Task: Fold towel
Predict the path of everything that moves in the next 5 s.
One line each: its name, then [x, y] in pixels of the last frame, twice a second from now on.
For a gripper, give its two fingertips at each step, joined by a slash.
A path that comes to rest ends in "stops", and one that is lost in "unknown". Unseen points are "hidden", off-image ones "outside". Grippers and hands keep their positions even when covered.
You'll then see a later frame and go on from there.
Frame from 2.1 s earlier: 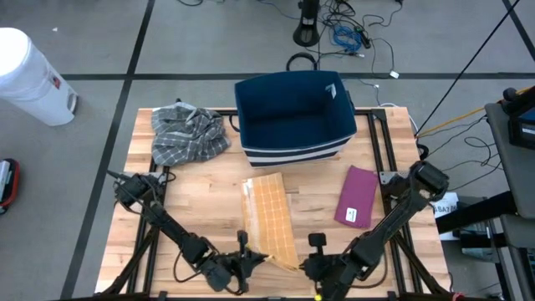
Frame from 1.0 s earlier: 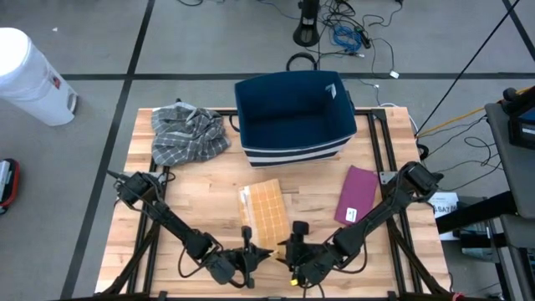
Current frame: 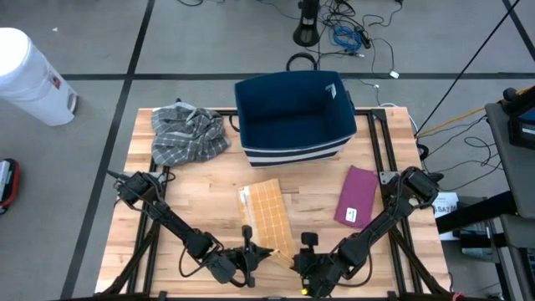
orange checkered towel: [267, 220] [267, 221] [269, 225] [270, 233] [268, 229] [265, 220] [261, 213] [258, 207] [257, 205] [256, 203] [270, 214]
robot's left gripper: [274, 252]/[274, 252] [274, 252]/[274, 252] [271, 260]/[271, 260] [264, 279]/[264, 279] [262, 266]/[262, 266] [254, 238]/[254, 238] [256, 232]/[256, 232] [257, 222]/[257, 222] [259, 219]/[259, 219] [267, 215]/[267, 215] [272, 229]/[272, 229]
robot's right gripper: [290, 267]/[290, 261] [293, 271]/[293, 265] [297, 270]/[297, 270] [300, 275]/[300, 275] [291, 256]/[291, 256] [289, 230]/[289, 230] [288, 224]/[288, 224] [284, 209]/[284, 209] [281, 201]/[281, 201] [281, 203]/[281, 203] [297, 221]/[297, 221]

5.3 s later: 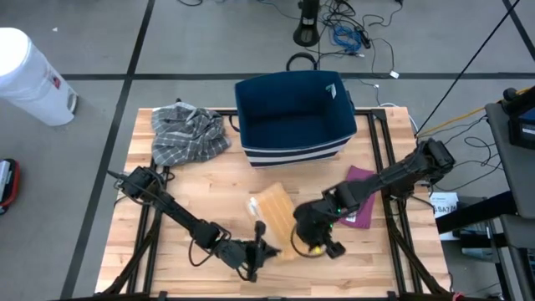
orange checkered towel: [279, 221] [293, 247] [289, 251] [288, 250] [288, 250] [288, 248] [290, 246] [288, 247] [287, 247] [285, 243] [285, 240]
robot's left gripper: [280, 252]/[280, 252] [277, 281]/[277, 281] [270, 286]/[270, 286] [263, 284]/[263, 284] [267, 282]/[266, 282] [271, 277]/[270, 277] [274, 269]/[274, 269] [276, 261]/[276, 261] [282, 247]/[282, 247] [283, 235]/[283, 235] [285, 230]/[285, 230]
robot's right gripper: [309, 251]/[309, 251] [314, 284]/[314, 284] [307, 282]/[307, 282] [304, 285]/[304, 285] [304, 285]/[304, 285] [303, 279]/[303, 279] [304, 269]/[303, 269] [305, 266]/[305, 265] [301, 258]/[301, 258] [301, 249]/[300, 249] [299, 248]/[299, 248]

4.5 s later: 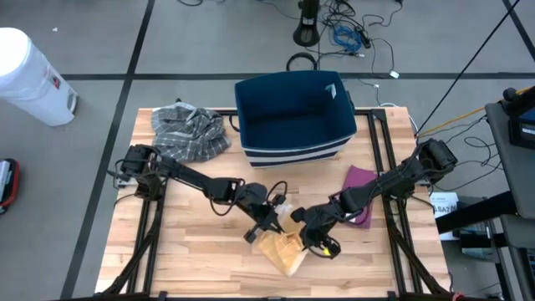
orange checkered towel: [285, 243] [285, 240] [287, 238] [289, 237] [292, 235] [293, 232] [291, 236] [292, 236] stops
robot's left gripper: [283, 235]/[283, 235] [285, 230]/[285, 230] [286, 229]/[286, 229] [286, 233]/[286, 233] [290, 234]/[290, 234] [291, 233]/[291, 234] [294, 229]/[294, 229] [296, 222]/[296, 222] [298, 216]/[298, 216] [299, 209]/[299, 209] [298, 208]/[298, 208]
robot's right gripper: [301, 249]/[300, 249] [299, 248]/[299, 248] [307, 247]/[302, 237] [313, 253]/[310, 240] [308, 273]/[307, 260] [291, 262]/[293, 250] [283, 270]/[284, 257] [275, 267]/[276, 254] [278, 257]/[281, 245] [268, 258]/[270, 245] [279, 264]/[281, 252]

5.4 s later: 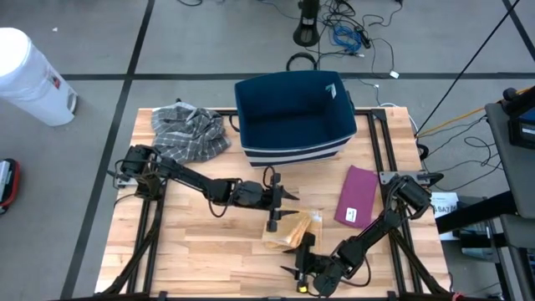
orange checkered towel: [293, 232] [293, 231] [293, 231] [293, 230] [295, 230] [303, 232] [312, 233] [314, 233] [315, 233] [312, 232] [307, 230]
robot's left gripper: [299, 201]/[298, 213] [297, 203]/[296, 216] [289, 210]/[287, 223] [284, 212]/[283, 225] [282, 213]/[280, 225] [282, 215]/[280, 228] [282, 215]/[280, 227] [282, 214]/[280, 227] [283, 214]/[281, 227] [282, 215]/[280, 227] [276, 218]/[274, 230]
robot's right gripper: [281, 265]/[283, 252] [296, 260]/[299, 248] [313, 251]/[314, 241] [303, 255]/[302, 241] [303, 245]/[302, 242] [321, 240]/[321, 240] [333, 250]/[333, 242] [313, 261]/[313, 248] [311, 250]/[311, 242] [308, 250]/[308, 243] [283, 242]/[283, 235]

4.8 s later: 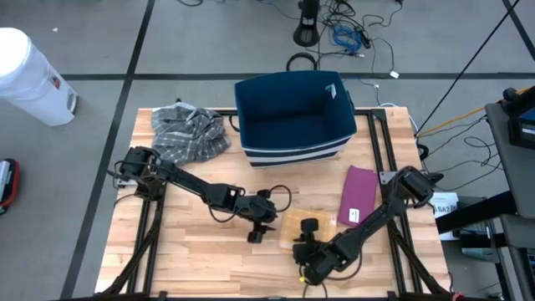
orange checkered towel: [308, 231] [305, 229] [305, 229] [307, 230] [305, 228] [304, 222] [332, 193] [331, 193] [327, 194] [324, 195] [318, 196]
robot's left gripper: [278, 218]/[275, 230] [276, 219]/[273, 232] [281, 219]/[278, 231] [282, 218]/[279, 231] [282, 218]/[279, 231] [282, 218]/[279, 231] [282, 218]/[279, 230] [282, 216]/[279, 229] [293, 198]/[293, 210] [295, 202]/[295, 214] [301, 202]/[299, 215]
robot's right gripper: [294, 247]/[294, 240] [293, 250]/[292, 243] [310, 257]/[306, 244] [314, 254]/[312, 240] [311, 245]/[311, 244] [314, 234]/[314, 234] [332, 203]/[332, 203] [327, 206]/[327, 206] [325, 209]/[325, 209] [324, 207]/[324, 207] [318, 209]/[318, 209]

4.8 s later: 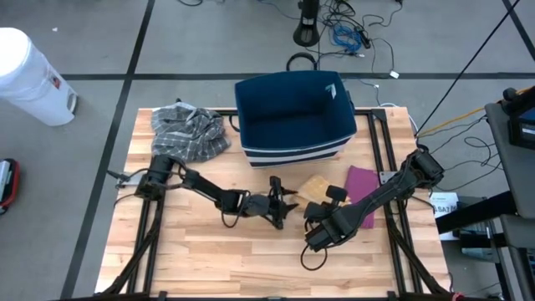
orange checkered towel: [320, 196] [316, 197] [313, 200] [315, 199] [317, 197] [321, 188] [325, 189] [325, 196] [324, 207] [322, 214] [318, 216]
robot's left gripper: [298, 194]/[298, 205] [299, 196]/[298, 208] [303, 202]/[301, 214] [302, 195]/[300, 207] [306, 193]/[306, 194] [318, 177]/[318, 178] [321, 177]/[321, 178] [322, 190]/[321, 191] [318, 188]/[318, 189] [313, 190]/[313, 191] [312, 192]/[312, 193]
robot's right gripper: [321, 208]/[321, 208] [319, 208]/[319, 208] [317, 212]/[317, 212] [317, 212]/[317, 212] [317, 213]/[317, 213] [318, 206]/[319, 206] [325, 219]/[328, 212] [344, 218]/[348, 212] [328, 243]/[330, 236] [323, 253]/[325, 243] [316, 254]/[317, 243]

